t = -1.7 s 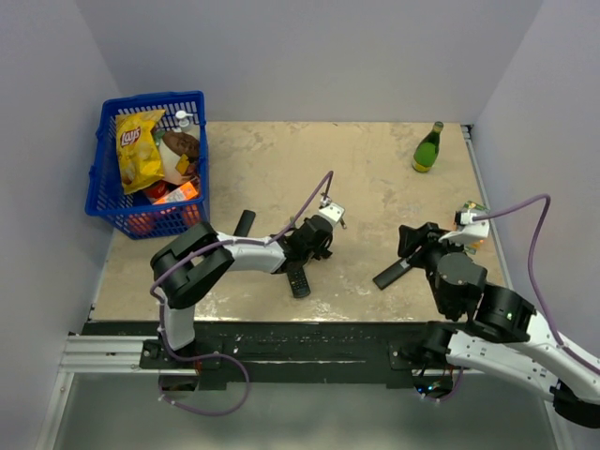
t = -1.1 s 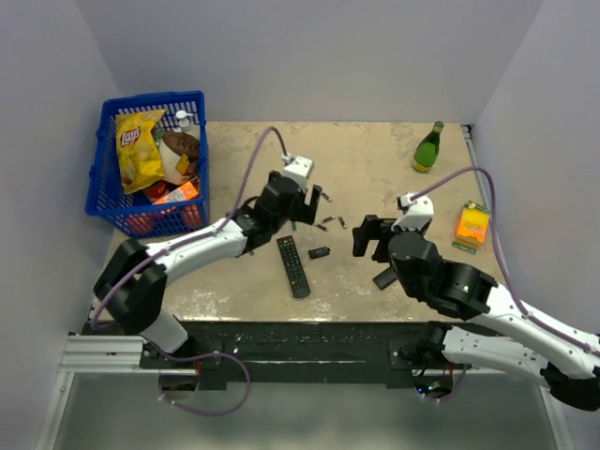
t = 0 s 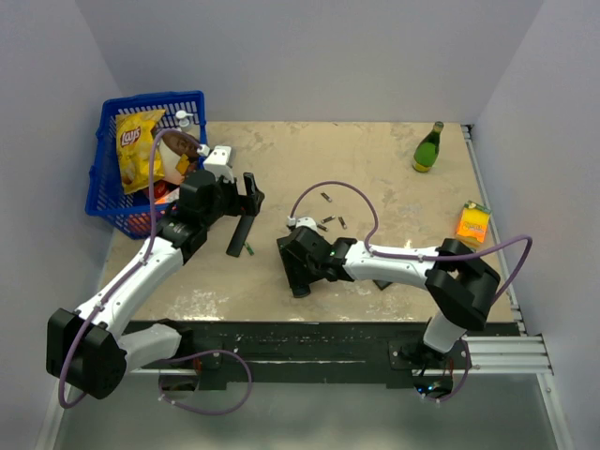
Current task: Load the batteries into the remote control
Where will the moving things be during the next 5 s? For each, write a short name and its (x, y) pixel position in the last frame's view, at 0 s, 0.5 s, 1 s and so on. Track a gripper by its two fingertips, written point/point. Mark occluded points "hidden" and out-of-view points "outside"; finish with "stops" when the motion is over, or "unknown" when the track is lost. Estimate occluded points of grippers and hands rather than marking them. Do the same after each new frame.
black remote control with buttons: (293, 266) (293, 266) (290, 268) (287, 267) (286, 266) hidden (285, 253) (285, 242) (283, 240) (283, 236) (284, 234)
robot's left gripper: (233, 190)/(262, 194) (237, 192)/(265, 196) (244, 215)/(270, 213) (259, 253)/(284, 247) (268, 261)/(290, 252) (279, 257)/(291, 251) (280, 236)/(291, 233) (283, 228)/(292, 226) (279, 227)/(291, 226) (273, 218)/(293, 210) (275, 228)/(296, 218)
robot's right gripper: (291, 279)/(313, 271) (289, 284)/(307, 277) (290, 289)/(304, 282) (288, 285)/(301, 277) (283, 287)/(297, 278) (285, 285)/(299, 277) (282, 271)/(310, 258) (283, 279)/(301, 268) (287, 268)/(293, 263) (289, 256)/(296, 252) (297, 251)/(303, 248)

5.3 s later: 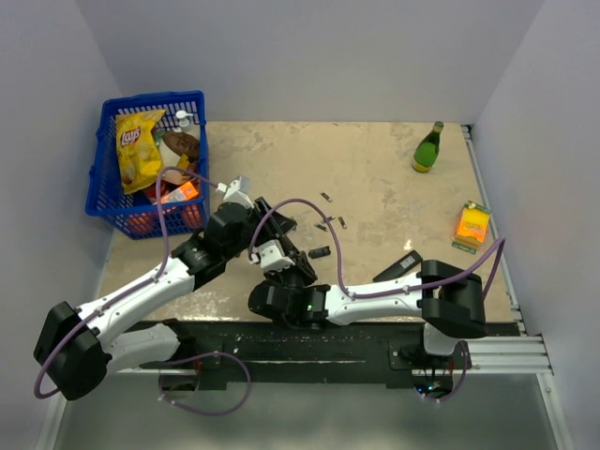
black remote control with buttons: (282, 235) (279, 233) (261, 209) (263, 195) (266, 190) (268, 194) stops
robot's left gripper: (285, 226)/(295, 222) (284, 218)/(288, 217) (263, 189)/(266, 189) (270, 171)/(272, 172) (277, 176)/(278, 177) (279, 182)/(281, 183) stops
robot's right gripper: (295, 254)/(302, 251) (281, 265)/(309, 248) (307, 230)/(339, 219) (330, 225)/(353, 219) (333, 220)/(348, 216) (337, 219)/(347, 217) (335, 218)/(343, 215) (331, 214)/(339, 210) (314, 225)/(319, 220) (315, 225)/(319, 222) (318, 226)/(318, 226)

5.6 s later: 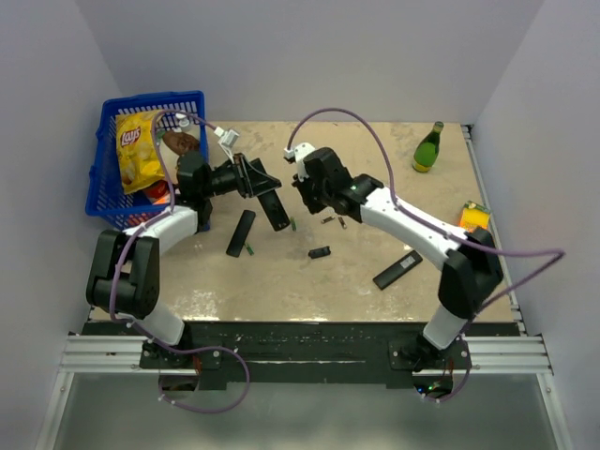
robot's right gripper: (306, 201)/(306, 201) (286, 201)/(286, 201) (270, 205)/(271, 204) (275, 207)/(275, 207) (275, 208)/(275, 207) (274, 210)/(275, 210) (272, 211)/(276, 209) (271, 211)/(276, 208) (269, 212)/(274, 208) (265, 211)/(275, 203) (263, 201)/(291, 189)

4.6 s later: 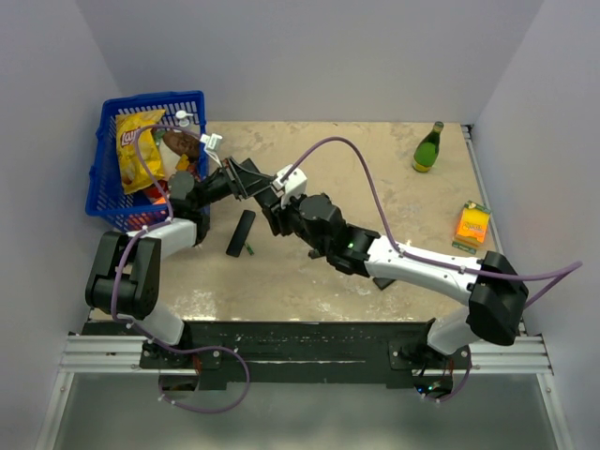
black remote control with buttons: (266, 195) (266, 195) (266, 195) (266, 195) (266, 196) (266, 196) (268, 189) (269, 181) (256, 180) (251, 184) (251, 189)
robot's left gripper: (275, 179)/(275, 179) (275, 180)/(275, 180) (275, 179)/(275, 179) (275, 179)/(275, 179) (274, 180)/(275, 180) (275, 180)/(275, 181) (275, 185)/(275, 185) (276, 167)/(278, 167) (263, 162)/(266, 162) (258, 172)/(261, 174) (258, 174)/(261, 175)
robot's right gripper: (263, 209)/(277, 199) (269, 201)/(297, 192) (270, 206)/(295, 202) (269, 208)/(292, 205) (271, 207)/(291, 205) (270, 212)/(290, 209) (278, 207)/(298, 207) (290, 212)/(311, 209) (308, 220)/(327, 216) (322, 213)/(336, 212) (324, 220)/(334, 220)

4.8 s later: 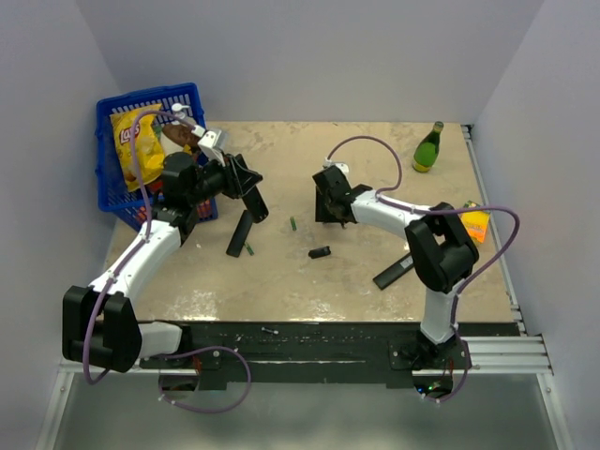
small black battery: hidden hidden (327, 210) (328, 212) (330, 221) (333, 234) (330, 245) (325, 250) (323, 251) (326, 255) (331, 260)
robot's right gripper: (321, 217)/(334, 217) (324, 217)/(334, 218) (323, 194)/(336, 196) (326, 199)/(339, 200) (329, 208)/(341, 209) (331, 202)/(344, 204) (334, 242)/(346, 249) (322, 239)/(331, 247) (322, 237)/(330, 241) (326, 242)/(335, 245) (331, 253)/(339, 256)

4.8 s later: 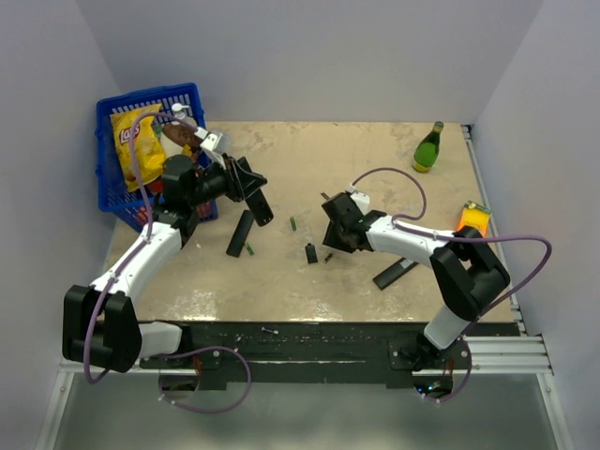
small black battery: (328, 257) (333, 262) (332, 261) (332, 261) (338, 266) (405, 333) hidden hidden hidden hidden hidden
small black battery: hidden hidden hidden hidden hidden hidden hidden hidden (343, 225) (346, 230) (348, 241)
robot's right gripper: (328, 242)/(338, 245) (332, 256)/(338, 258) (330, 252)/(335, 253) (329, 251)/(334, 251) (332, 252)/(333, 252) (320, 223)/(320, 223) (350, 227)/(360, 227) (339, 224)/(350, 222) (340, 221)/(349, 220) (345, 228)/(347, 228) (348, 243)/(352, 242)

